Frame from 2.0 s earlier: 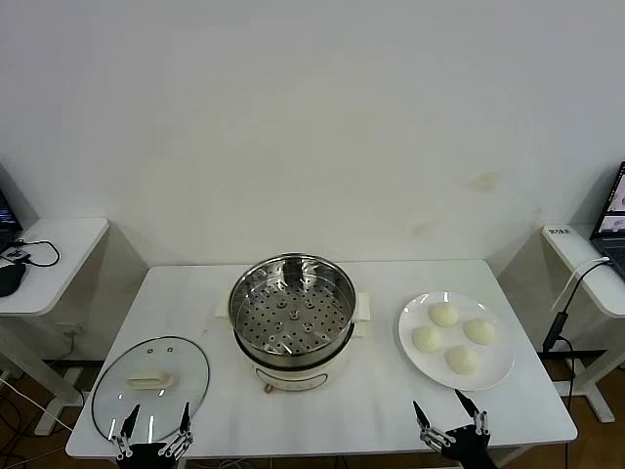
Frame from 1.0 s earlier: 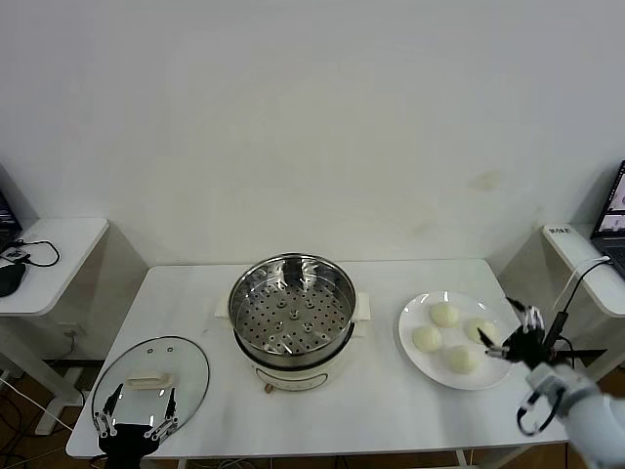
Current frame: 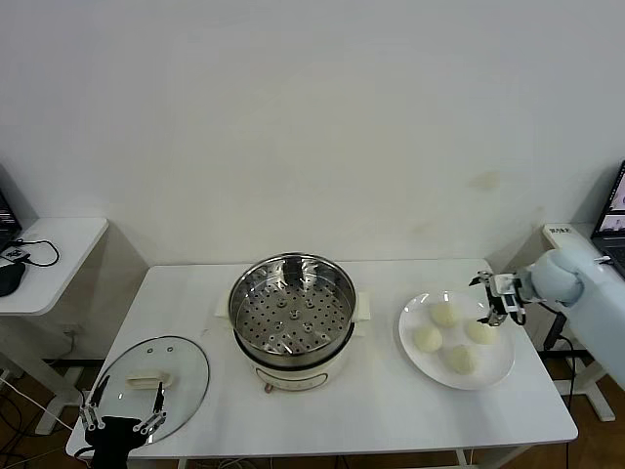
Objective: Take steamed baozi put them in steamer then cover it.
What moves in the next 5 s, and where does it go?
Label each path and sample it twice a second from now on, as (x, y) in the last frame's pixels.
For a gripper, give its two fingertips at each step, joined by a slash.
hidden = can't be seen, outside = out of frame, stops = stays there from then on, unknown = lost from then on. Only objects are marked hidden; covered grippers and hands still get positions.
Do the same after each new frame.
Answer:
white steamed bun: (444, 314) (444, 314) (444, 314) (444, 314) (446, 308) (445, 273) (373, 262) (313, 257) (300, 274) (292, 284) (293, 284)
robot's left gripper: (108, 378)/(159, 384) (96, 382)/(149, 387) (96, 382)/(149, 387) (97, 381)/(150, 386) (104, 379)/(156, 385) (115, 373)/(166, 381) (112, 367)/(163, 374) (104, 367)/(155, 373) (100, 364)/(152, 370) (101, 362)/(153, 368) (104, 360)/(156, 368)
robot's right gripper: (465, 291)/(473, 324) (450, 295)/(459, 325) (446, 300)/(454, 329) (446, 304)/(452, 326) (448, 292)/(453, 314) (432, 245)/(438, 270) (352, 222)/(364, 247) (291, 258)/(311, 276) (283, 273)/(306, 286) (280, 269)/(310, 286) (316, 237)/(343, 264)

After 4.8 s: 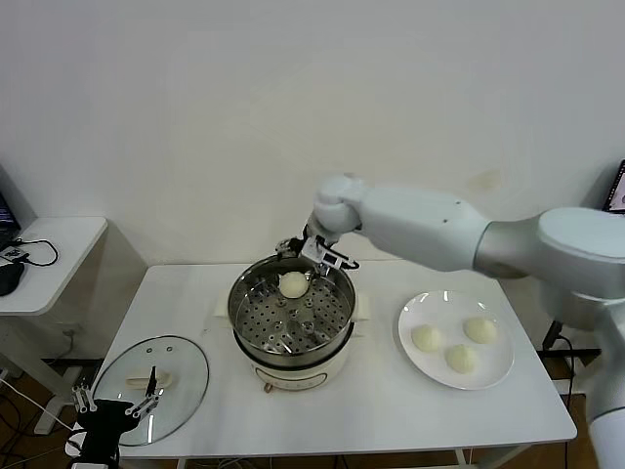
white steamed bun: (427, 338) (427, 338) (427, 338) (427, 338) (427, 336) (429, 331) (430, 325) (416, 281) (358, 260) (295, 281) (267, 302)
robot's right gripper: (289, 251)/(319, 272) (380, 244)/(400, 277) (431, 291)/(444, 327) (429, 315)/(440, 349) (425, 324)/(435, 356) (426, 326)/(433, 350) (431, 315)/(436, 338) (419, 259)/(425, 284) (343, 244)/(349, 272) (284, 276)/(287, 304) (266, 294)/(268, 321)

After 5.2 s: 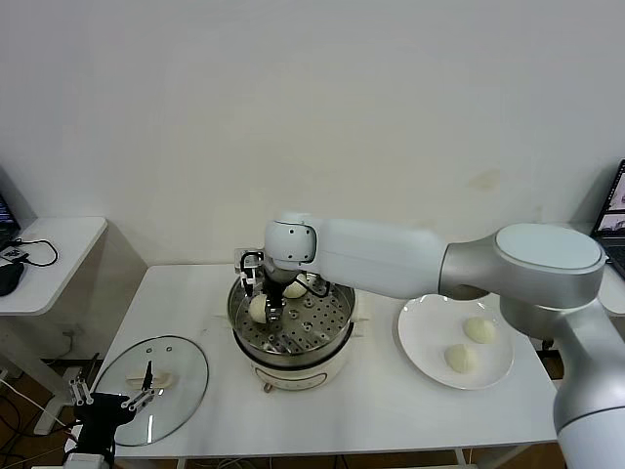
white steamed bun: (462, 359) (462, 359) (462, 359) (462, 359) (462, 359) (462, 359) (463, 354) (464, 343) (466, 333) (448, 288) (380, 260)
robot's right gripper: (267, 295)/(269, 322) (267, 286)/(270, 320) (320, 258)/(330, 293) (419, 282)/(434, 319) (462, 325)/(476, 363) (473, 341)/(484, 378) (468, 344)/(476, 378) (463, 349)/(468, 374) (467, 330)/(473, 355) (448, 267)/(453, 293) (366, 237)/(375, 263)

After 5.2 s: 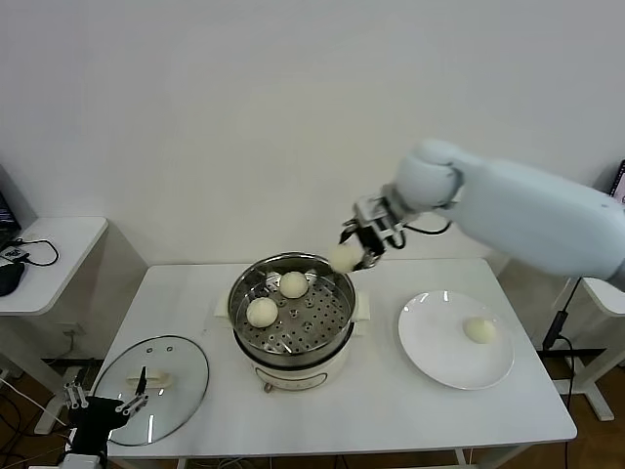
white steamed bun: (345, 257) (303, 301) (290, 328) (291, 336) stops
white steamed bun: (479, 330) (479, 330) (479, 330) (479, 330) (479, 330) (479, 330) (479, 330) (479, 330) (479, 330) (479, 329) (480, 314)
robot's left gripper: (93, 359)/(144, 368) (87, 359)/(139, 366) (83, 359)/(135, 365) (83, 358)/(136, 364) (78, 355)/(132, 362) (83, 349)/(136, 357) (90, 348)/(141, 357) (86, 353)/(138, 362) stops
robot's right gripper: (334, 251)/(346, 276) (290, 300)/(311, 320) (277, 323)/(303, 336) (276, 327)/(311, 342) (290, 290)/(324, 312) (370, 264)/(391, 297) (453, 288)/(466, 323) (482, 306)/(491, 340) (484, 311)/(489, 343) (478, 317)/(482, 342) (481, 307)/(484, 329)

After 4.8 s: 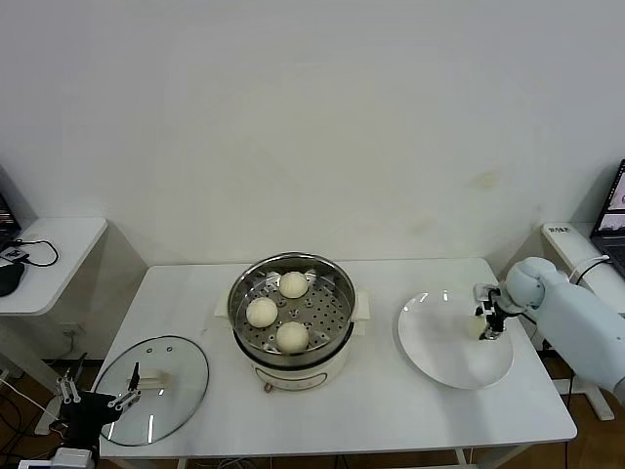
white steamed bun: (479, 327) (481, 295) (413, 252) (332, 263) (324, 286) (318, 304) stops
robot's left gripper: (86, 354)/(137, 363) (88, 352)/(139, 361) (89, 350)/(139, 358) (85, 350)/(137, 358) (83, 349)/(135, 356) (83, 349)/(135, 357) (84, 347)/(135, 355) (86, 344)/(137, 351) (95, 344)/(145, 352) (87, 340)/(134, 353) (115, 358)/(132, 384)
robot's right gripper: (479, 316)/(482, 338) (478, 283)/(481, 306) (407, 239)/(411, 266) (331, 253)/(334, 280) (318, 283)/(320, 308) (321, 294)/(323, 319) (322, 274)/(324, 310) (325, 241)/(318, 278) (353, 212)/(325, 243) (450, 241)/(408, 253) (536, 287)/(487, 288)

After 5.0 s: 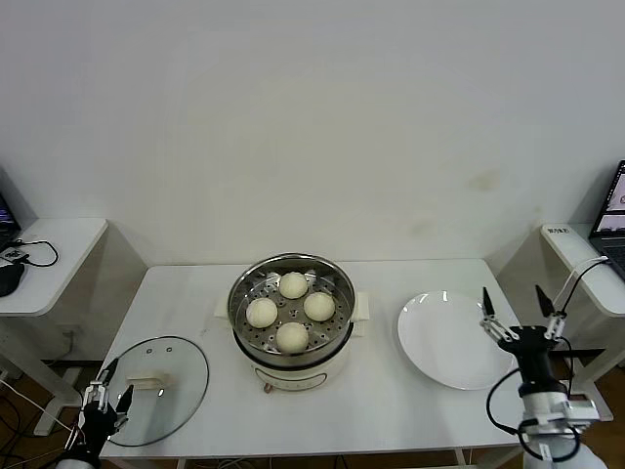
glass lid with cream handle: (150, 391) (150, 391) (150, 391) (150, 389) (143, 382) (127, 368) (124, 336) (165, 305) (211, 297) (243, 300) (275, 302)
robot's left gripper: (115, 358)/(132, 384) (131, 362)/(138, 388) (144, 351)/(148, 377) (144, 338)/(149, 364) (144, 344)/(148, 358) (133, 339)/(134, 341) (107, 298)/(109, 300) (152, 264)/(153, 267) (219, 250)/(220, 253) (264, 248)/(265, 250) (285, 256)/(285, 259)
robot's right gripper: (536, 287)/(487, 288) (563, 307)/(511, 304) (572, 318)/(519, 314) (574, 322)/(521, 318) (572, 322)/(518, 318) (559, 319)/(507, 317) (544, 317)/(493, 318) (525, 319)/(476, 322) (508, 318)/(461, 324) (498, 321)/(451, 328) (492, 323)/(447, 331)

